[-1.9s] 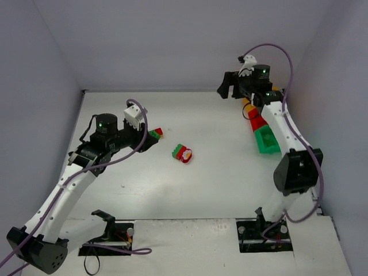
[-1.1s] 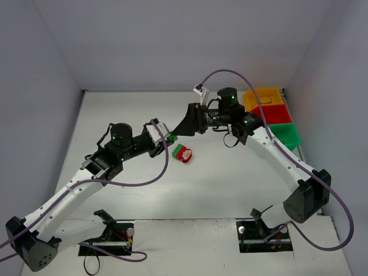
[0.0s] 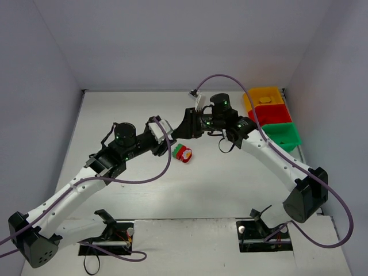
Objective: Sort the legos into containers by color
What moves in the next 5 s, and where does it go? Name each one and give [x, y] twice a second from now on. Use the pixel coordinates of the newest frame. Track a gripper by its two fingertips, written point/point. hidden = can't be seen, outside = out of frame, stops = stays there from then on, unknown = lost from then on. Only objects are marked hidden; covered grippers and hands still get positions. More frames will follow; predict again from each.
red rounded lego with flower print: [186, 156] [186, 156] [186, 156] [186, 156] [186, 156] [186, 156] [186, 156] [186, 156] [180, 150] stops
long red lego brick: [181, 152] [181, 152] [181, 152] [181, 152] [181, 152] [181, 152] [181, 152] [181, 152] [174, 146] stops
green square lego brick: [179, 148] [179, 148] [179, 148] [179, 148] [179, 148] hidden hidden hidden [170, 138] stops
green square lego brick: [175, 154] [175, 154] [175, 154] [175, 154] [175, 154] [175, 154] [175, 154] [175, 154] [167, 147] stops
robot's left gripper: [168, 129]/[175, 139] [152, 132]/[168, 142] [148, 144]/[165, 152] [150, 144]/[166, 148] [146, 144]/[162, 145] [142, 147]/[159, 147] [144, 149]/[160, 148] [147, 152]/[163, 150] [157, 147]/[171, 144] [162, 144]/[175, 142] [166, 142]/[173, 140]
robot's right gripper: [173, 135]/[176, 134] [256, 122]/[261, 124] [273, 130]/[284, 136] [216, 123]/[235, 121] [188, 158]/[202, 146] [183, 165]/[194, 151] [182, 164]/[191, 152] [184, 162]/[190, 152] [176, 154]/[182, 143] stops

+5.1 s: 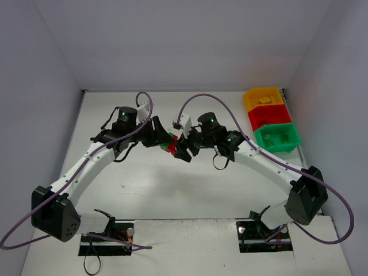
red rounded lego with flower print: [178, 149] [181, 151] [186, 153] hidden hidden [262, 120] stops
long red lego brick: [173, 144] [175, 146] [177, 143] [172, 146] [167, 148] [167, 147] [169, 146] [169, 145] [169, 147] [168, 150] [167, 151]
robot's left gripper: [167, 142]/[173, 140] [170, 143]/[174, 142] [173, 141]/[176, 139] [166, 144]/[170, 143] [161, 145]/[166, 144] [160, 145]/[164, 145] [163, 139]/[167, 141] [167, 138]/[169, 142] [166, 141]/[169, 145] [167, 143]/[169, 147] [166, 144]/[168, 148]
robot's right gripper: [175, 155]/[180, 143] [177, 158]/[183, 146] [183, 160]/[190, 148] [234, 116]/[247, 114] [258, 114]/[271, 115] [251, 108]/[271, 109] [205, 111]/[217, 104] [179, 140]/[179, 131] [174, 145]/[173, 136] [171, 142]/[170, 136] [169, 144]/[169, 137]

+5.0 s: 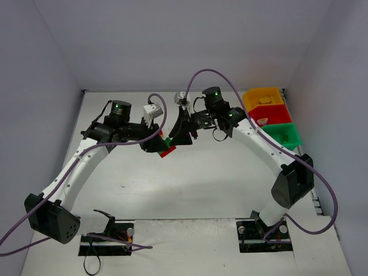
long red lego brick: [167, 151] [166, 151] [166, 150] [166, 150] [166, 151] [166, 152] [166, 152] [169, 148] [168, 128] [167, 109] [167, 102]
green square lego brick: [167, 142] [167, 142] [168, 140] [168, 141] [167, 142] [167, 143] [168, 144] [171, 141] [172, 121] [173, 102] [174, 95]
green square lego brick: [160, 150] [159, 150] hidden hidden hidden hidden [160, 148] [162, 144] [162, 123] [163, 101] [163, 93]
robot's left gripper: [165, 144]/[168, 148] [164, 144]/[167, 148] [167, 140]/[169, 145] [166, 142]/[169, 147] [166, 144]/[168, 149] [165, 144]/[167, 149] [165, 146]/[167, 151] [158, 140]/[167, 152] [151, 122]/[162, 131] [156, 107]/[164, 113] [164, 95]/[169, 101]
robot's right gripper: [169, 144]/[168, 137] [168, 145]/[167, 138] [164, 152]/[163, 144] [167, 150]/[166, 140] [168, 150]/[167, 140] [168, 149]/[167, 142] [168, 148]/[167, 143] [171, 144]/[171, 139] [174, 125]/[175, 120] [173, 105]/[174, 99] [174, 98]/[174, 92]

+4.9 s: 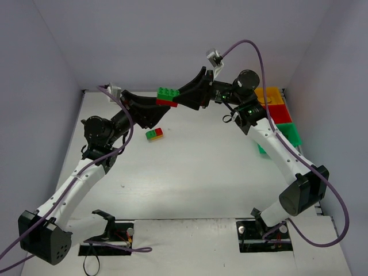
long red lego brick: [167, 102] [168, 101] [170, 104] [173, 115] [172, 127] [170, 137] [169, 139] [171, 134] [171, 128] [171, 124] [171, 122]
green square lego brick: [174, 95] [174, 93] [176, 94] [179, 92] hidden hidden [275, 137] hidden hidden hidden hidden
green square lego brick: [163, 94] [163, 92] [164, 96] [168, 109] [167, 121] [166, 131] [167, 132] [168, 127] [168, 121] [168, 117] [168, 115]
robot's left gripper: [163, 98]/[168, 104] [166, 92]/[169, 96] [168, 96]/[170, 100] [173, 112]/[174, 115] [170, 123]/[172, 126] [167, 134]/[170, 137] [167, 137]/[169, 141] [170, 127]/[172, 132] [170, 123]/[172, 128] [170, 119]/[172, 124] [171, 118]/[173, 123]
robot's right gripper: [174, 98]/[174, 93] [174, 97]/[174, 91] [176, 98]/[176, 92] [179, 96]/[179, 91] [218, 89]/[224, 88] [274, 124]/[281, 128] [267, 123]/[283, 132] [207, 102]/[216, 95] [178, 118]/[178, 103] [170, 122]/[169, 108] [168, 117]/[167, 111]

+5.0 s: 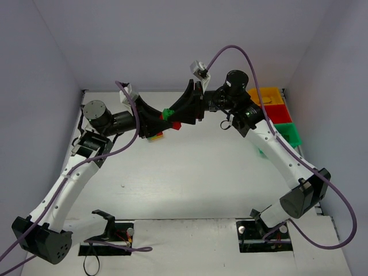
long red lego brick: [171, 122] [171, 135] [170, 137] [169, 134] [170, 120] [170, 117] [171, 114] [176, 112] [223, 103] hidden [260, 120]
green square lego brick: [168, 114] [190, 95] hidden [281, 139] hidden [281, 139] [281, 139] [281, 139] hidden [281, 139] hidden
robot's left gripper: [171, 118]/[173, 124] [171, 130]/[173, 134] [169, 134]/[171, 138] [168, 132]/[171, 135] [169, 118]/[172, 119] [168, 116]/[171, 115] [169, 114]/[172, 113] [165, 120]/[174, 116] [136, 126]/[152, 123] [132, 142]/[148, 141] [132, 142]/[149, 142]
robot's right gripper: [169, 117]/[168, 111] [214, 86]/[218, 82] [276, 122]/[282, 125] [263, 119]/[279, 126] [198, 115]/[210, 104] [175, 122]/[182, 104] [170, 119]/[173, 111] [174, 120]/[177, 114] [232, 109]/[238, 108] [263, 115]/[270, 117] [245, 109]/[259, 110]

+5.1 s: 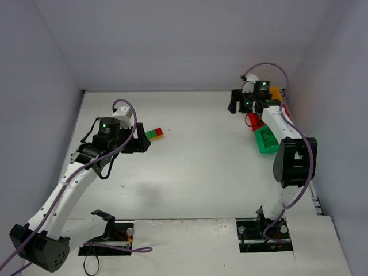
green, red and yellow lego stack: [155, 135] [155, 135] [155, 135] [155, 135] [155, 134] [158, 133] [164, 134] [171, 138] [175, 144] stops
robot's left gripper: [132, 142]/[149, 143] [132, 146]/[148, 146] [141, 130]/[153, 133] [148, 130]/[156, 135] [144, 130]/[152, 136] [150, 135]/[155, 139] [157, 140]/[160, 144] [165, 141]/[167, 145] [167, 145]/[169, 150] [168, 148]/[169, 153] [166, 144]/[170, 153]
robot's right gripper: [228, 109]/[242, 107] [175, 127]/[182, 116] [186, 140]/[200, 130] [201, 140]/[216, 134] [202, 141]/[216, 135] [202, 142]/[216, 136] [201, 144]/[213, 138] [193, 136]/[202, 126] [182, 142]/[187, 130] [177, 146]/[180, 137] [178, 144]/[180, 139]

